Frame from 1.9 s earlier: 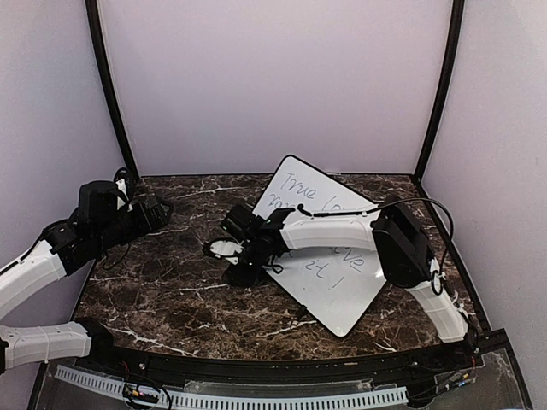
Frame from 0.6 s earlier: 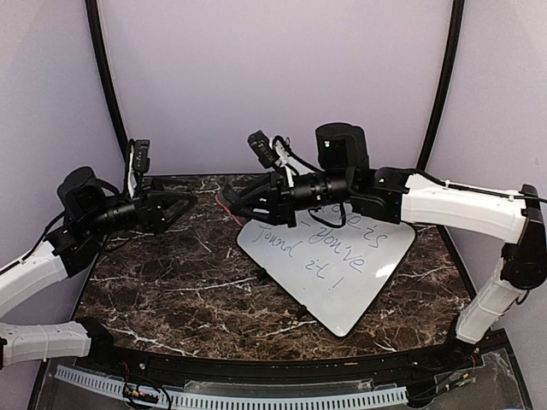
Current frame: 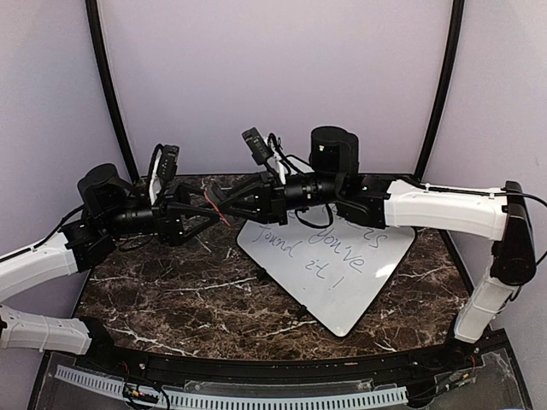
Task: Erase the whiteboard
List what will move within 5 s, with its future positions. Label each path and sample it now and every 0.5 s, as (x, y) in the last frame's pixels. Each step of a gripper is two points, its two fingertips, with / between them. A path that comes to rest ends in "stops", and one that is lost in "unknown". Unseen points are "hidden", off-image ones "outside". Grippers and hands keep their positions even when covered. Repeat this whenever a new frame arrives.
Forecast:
red and black eraser: (220, 203) (224, 211) (224, 213) (224, 212) (223, 211) (223, 210) (222, 210) (222, 205) (221, 195) (218, 194) (217, 190)
robot's left gripper: (220, 199)/(218, 216) (214, 190)/(213, 207) (217, 195)/(216, 204) (217, 197)/(217, 203) (214, 193)/(214, 199) (214, 193)/(213, 199) (214, 193)/(214, 200) (213, 188)/(213, 207) (219, 187)/(216, 202) (222, 187)/(220, 198) (222, 189)/(221, 194)
robot's right gripper: (222, 206)/(222, 201) (223, 213)/(223, 208) (223, 215)/(223, 210) (227, 224)/(225, 211) (232, 232)/(231, 221) (234, 234)/(231, 222) (233, 229)/(232, 222) (232, 223)/(231, 218) (231, 211)/(231, 206) (226, 215)/(226, 210) (225, 213)/(226, 208)

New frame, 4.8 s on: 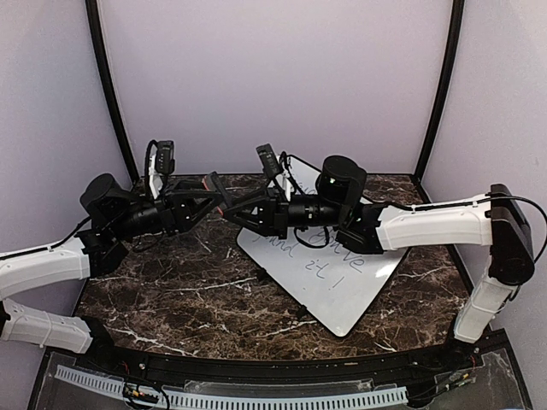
red and black eraser: (217, 194) (217, 183) (218, 171) (255, 162) (262, 165) (259, 171) (257, 178) (255, 178) (249, 175) (246, 178) (251, 182)
robot's left gripper: (222, 189)/(221, 196) (222, 189)/(221, 193) (218, 168)/(220, 172) (256, 157)/(262, 162) (263, 163)/(268, 168) (253, 175)/(258, 179) (256, 176)/(261, 180) (255, 178)/(261, 183) (253, 171)/(259, 176) (244, 176)/(251, 181) (248, 181)/(254, 186)
robot's right gripper: (225, 214)/(226, 209) (225, 215)/(226, 206) (254, 188)/(270, 167) (335, 162)/(363, 144) (343, 174)/(360, 169) (337, 191)/(350, 188) (338, 195)/(344, 194) (337, 194)/(338, 194) (322, 193)/(322, 193) stops

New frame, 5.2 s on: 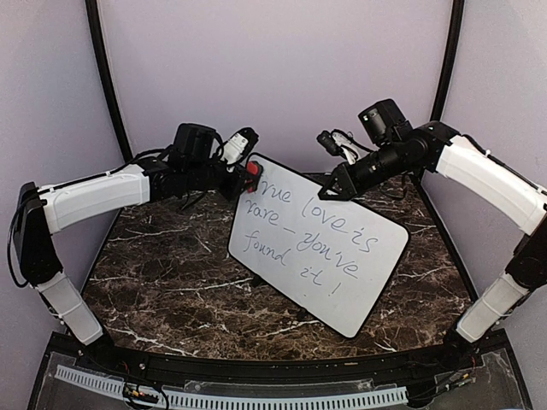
red and black eraser: (253, 177) (255, 183) (252, 202) (257, 180) (253, 197) (256, 189) (259, 188) (258, 188) (257, 185) (261, 188) (247, 175)
robot's left gripper: (251, 175)/(257, 181) (252, 181)/(259, 186) (250, 201)/(256, 205) (255, 182)/(262, 186) (251, 194)/(258, 198) (253, 190)/(260, 194) (258, 187)/(264, 191) (254, 190)/(261, 193) (256, 180)/(263, 183) (260, 189)/(267, 193) (243, 169)/(251, 171)

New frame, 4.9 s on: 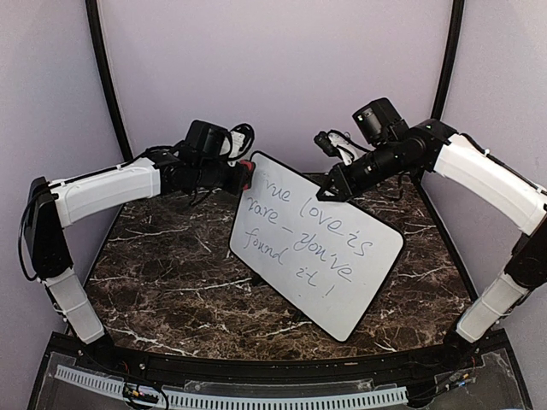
red and black eraser: (245, 175) (256, 176) (250, 175) (251, 164) (255, 169) (252, 169) (251, 167) (253, 186) (258, 169) (255, 189) (261, 175)
robot's left gripper: (244, 174)/(251, 177) (255, 176)/(263, 179) (252, 179)/(260, 182) (249, 163)/(257, 165) (254, 168)/(261, 170) (249, 167)/(257, 170) (250, 165)/(258, 168) (252, 184)/(260, 187) (259, 163)/(267, 166) (254, 191)/(262, 194) (261, 169)/(269, 172)

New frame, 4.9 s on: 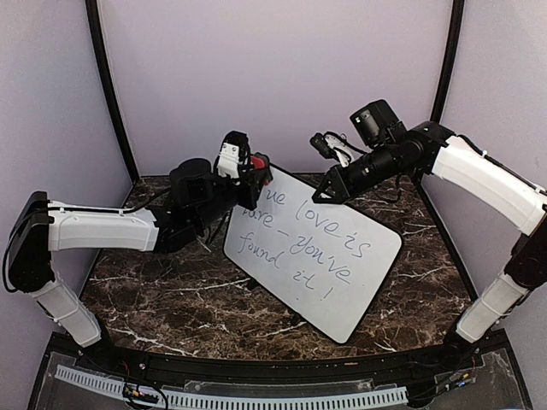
red and black eraser: (261, 170) (261, 198) (267, 172) (262, 196) (266, 198) (271, 196) (277, 186) (275, 192) (278, 192) (286, 199) (298, 197)
robot's left gripper: (260, 168)/(269, 171) (260, 197)/(268, 200) (266, 171)/(275, 174) (262, 195)/(270, 198) (270, 178)/(278, 181) (270, 197)/(278, 200) (275, 184)/(284, 188) (273, 195)/(281, 198) (277, 193)/(285, 196) (287, 203)/(295, 206) (296, 185)/(305, 189)

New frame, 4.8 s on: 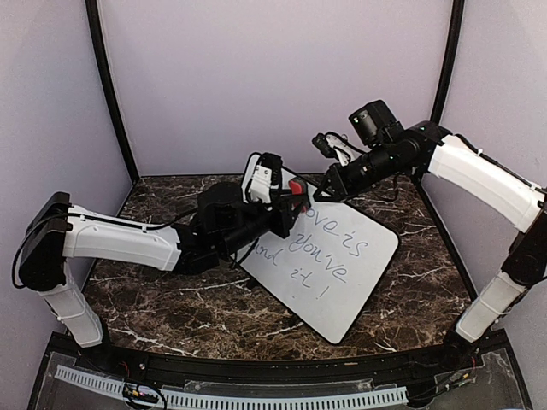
red and black eraser: (299, 195) (295, 201) (291, 207) (291, 204) (295, 202) (297, 212) (295, 204) (298, 206) (301, 208) (304, 209) (295, 196)
robot's left gripper: (296, 192)/(305, 195) (296, 185)/(305, 188) (286, 210)/(295, 213) (291, 196)/(300, 199) (293, 194)/(302, 197) (294, 222)/(302, 226) (292, 201)/(301, 204) (295, 212)/(304, 215) (302, 190)/(311, 193) (303, 209)/(312, 213) (291, 189)/(299, 192)

